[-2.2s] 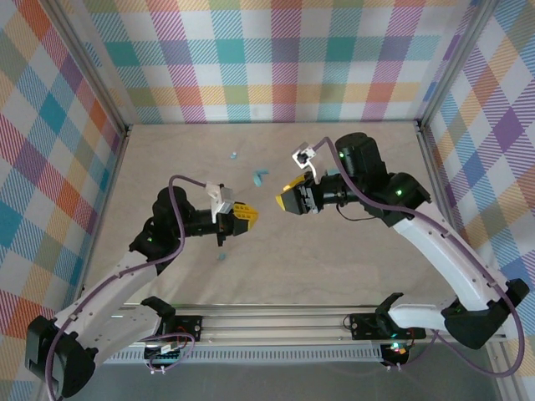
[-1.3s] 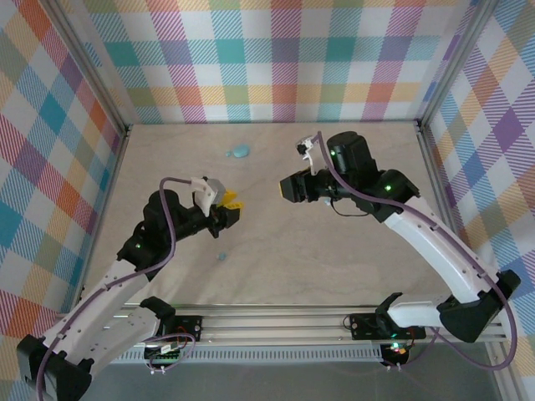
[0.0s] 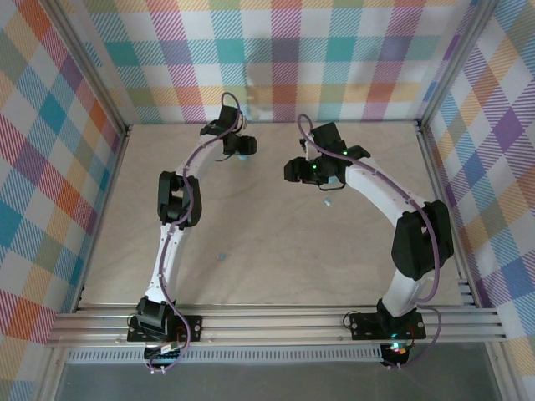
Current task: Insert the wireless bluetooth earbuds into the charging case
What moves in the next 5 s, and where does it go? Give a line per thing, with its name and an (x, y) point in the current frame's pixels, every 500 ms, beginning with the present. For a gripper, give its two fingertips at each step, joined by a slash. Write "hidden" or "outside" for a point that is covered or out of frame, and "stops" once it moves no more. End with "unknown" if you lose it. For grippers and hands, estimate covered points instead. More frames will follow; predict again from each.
light blue charging case: (242, 154) (242, 154) hidden (262, 169) (262, 182) (261, 194) (262, 192) (263, 186) (265, 181) (266, 173) (265, 172)
robot's left gripper: (237, 148)/(251, 148) (236, 153)/(250, 153) (245, 152)/(254, 153) (261, 168)/(268, 172) (265, 183)/(268, 193) (263, 195)/(265, 205) (262, 196)/(264, 206) (250, 183)/(261, 203) (250, 178)/(258, 196) (258, 174)/(264, 193) (263, 169)/(268, 186)
robot's right gripper: (287, 175)/(300, 177) (287, 175)/(300, 176) (293, 176)/(306, 178) (306, 168)/(317, 174) (279, 184)/(289, 189) (263, 195)/(273, 198) (258, 198)/(265, 201) (257, 193)/(260, 195) (270, 178)/(272, 181) (270, 171)/(271, 175) (269, 170)/(270, 174)

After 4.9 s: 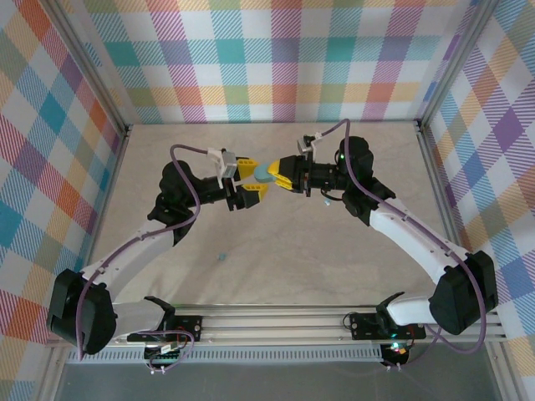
light blue charging case: (265, 172) (266, 171) (265, 176) (263, 187) (262, 194) (261, 195) (260, 195) stops
robot's left gripper: (262, 168)/(268, 186) (265, 173)/(268, 182) (263, 178)/(266, 186) (259, 190)/(261, 199) (259, 198)/(260, 206) (259, 199)/(260, 208) (258, 200)/(259, 209) (257, 200)/(258, 209) (256, 200)/(258, 209) (253, 200)/(255, 208) (251, 199)/(254, 206)
robot's right gripper: (269, 171)/(270, 175) (269, 170)/(269, 174) (269, 173)/(274, 183) (279, 193)/(285, 176) (269, 209)/(271, 187) (264, 207)/(265, 193) (263, 203)/(264, 194) (263, 191)/(265, 185) (263, 182)/(269, 176) (271, 174)/(280, 171) (260, 200)/(271, 188)

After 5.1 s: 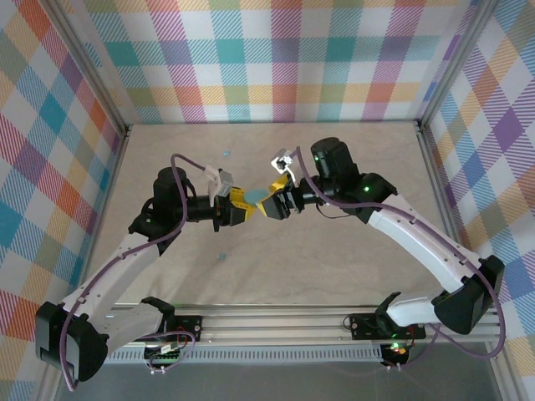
light blue charging case: (257, 197) (256, 196) (255, 195) (253, 192) (251, 189) (248, 186) (243, 184) (240, 182) stops
robot's left gripper: (251, 199)/(254, 207) (251, 200)/(254, 207) (251, 201)/(253, 209) (251, 201)/(253, 208) (250, 200)/(252, 207) (245, 194)/(248, 201) (240, 192)/(243, 198) (236, 190)/(240, 196) stops
robot's right gripper: (260, 204)/(270, 189) (258, 206)/(269, 187) (262, 191)/(275, 176) (262, 187)/(276, 176) (260, 190)/(272, 179) (273, 191)/(286, 183) (279, 240)/(290, 241) (238, 255)/(246, 256) (228, 257)/(235, 260) (216, 250)/(225, 253) (220, 254)/(227, 256)

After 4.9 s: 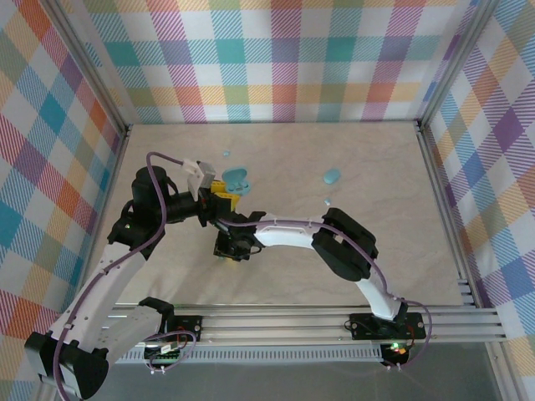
light blue charging case: (236, 180) (236, 181) (236, 181) (238, 181) (246, 182) (262, 187) (263, 187) (265, 190) stops
light blue earbud: (222, 256) (225, 258) (245, 251) (275, 226) (284, 207) (278, 198) (266, 198) hidden hidden hidden hidden
robot's left gripper: (233, 190)/(237, 196) (232, 190)/(237, 196) (232, 190)/(237, 196) (235, 191)/(238, 197) (244, 188)/(248, 195) (259, 194)/(262, 201) (260, 195)/(264, 202) (262, 195)/(265, 203) stops
robot's right gripper: (219, 254)/(227, 256) (222, 254)/(226, 255) (257, 250)/(259, 251) (280, 220)/(281, 220) (293, 198)/(295, 198) (283, 193)/(284, 193) (269, 193)/(271, 193) (265, 190)/(267, 190) (261, 196)/(262, 196) (263, 194)/(265, 194) (263, 191)/(265, 191)

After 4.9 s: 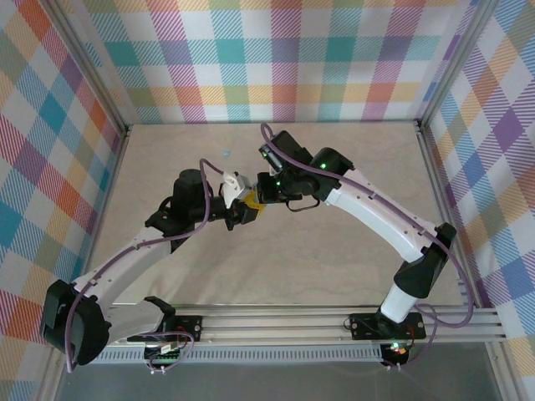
robot's right gripper: (263, 193)/(265, 192) (262, 191)/(264, 191) (262, 195)/(264, 195) (259, 198)/(264, 197) (255, 198)/(266, 197) (255, 196)/(266, 195) (273, 173)/(284, 173) (261, 178)/(270, 178) (277, 184)/(291, 187) (264, 183)/(275, 190) (259, 181)/(263, 186)

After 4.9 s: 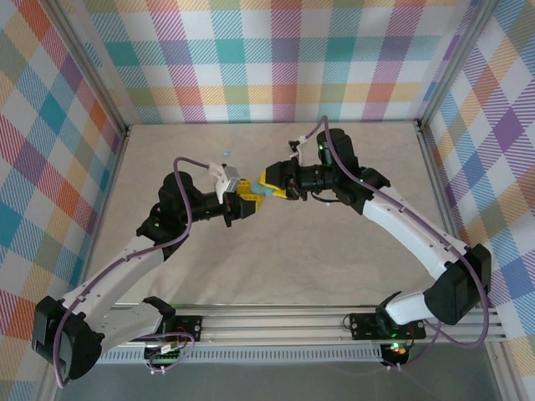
light blue charging case: (262, 188) (259, 188) (262, 178) (265, 171) (269, 171) stops
robot's left gripper: (260, 190)/(263, 197) (250, 178)/(266, 202) (221, 176)/(247, 195) (200, 179)/(228, 185) (196, 181)/(224, 181) (207, 170)/(231, 166) (222, 158)/(237, 155) (221, 150)/(234, 147) (219, 152)/(229, 149) (222, 154)/(227, 152) (221, 165)/(226, 164)
robot's right gripper: (259, 182)/(264, 187) (258, 180)/(262, 184) (258, 160)/(263, 164) (264, 165)/(269, 168) (266, 165)/(274, 170) (273, 164)/(285, 168) (284, 154)/(297, 156) (293, 154)/(306, 156) (295, 158)/(309, 160) (299, 154)/(313, 157) (311, 158)/(326, 162)

